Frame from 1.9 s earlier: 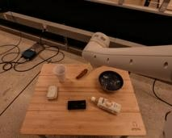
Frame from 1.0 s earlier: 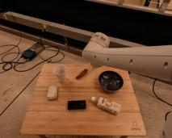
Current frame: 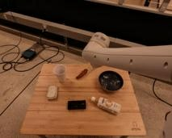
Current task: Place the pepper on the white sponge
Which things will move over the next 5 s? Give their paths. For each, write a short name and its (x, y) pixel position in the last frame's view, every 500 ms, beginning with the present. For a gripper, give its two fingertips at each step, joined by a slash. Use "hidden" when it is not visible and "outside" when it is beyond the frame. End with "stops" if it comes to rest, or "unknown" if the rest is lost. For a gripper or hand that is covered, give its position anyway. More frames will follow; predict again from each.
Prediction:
robot's right gripper: (91, 71)/(107, 61) (91, 71)/(107, 61) (85, 65)/(102, 57) (76, 54)/(92, 48) (70, 55)/(83, 48) (68, 57)/(81, 51) (68, 58)/(81, 52) (72, 61)/(85, 55) (74, 65)/(87, 59) (76, 69)/(89, 64) (76, 72)/(89, 67)

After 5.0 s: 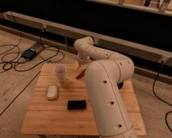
dark red pepper: (82, 74) (82, 74) (82, 74) (82, 74) hidden hidden (82, 71) (80, 76) (73, 85) (61, 88) (55, 88)
robot's right gripper: (76, 72)/(89, 67) (76, 75)/(89, 70) (77, 76)/(90, 72) (77, 76)/(90, 73) (80, 76)/(87, 75) (83, 75)/(84, 75) (82, 73)/(83, 72) (81, 75)/(81, 75) (74, 87)/(75, 86) (62, 92)/(63, 91) (57, 89)/(58, 89)

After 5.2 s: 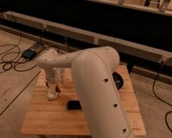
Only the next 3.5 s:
robot's right gripper: (56, 89)/(56, 89) (54, 90)/(55, 90) (52, 94)/(56, 89) (48, 97)/(58, 86) (48, 97)/(58, 85) (48, 94)/(58, 82) (48, 93)/(57, 80) (46, 95)/(54, 81)

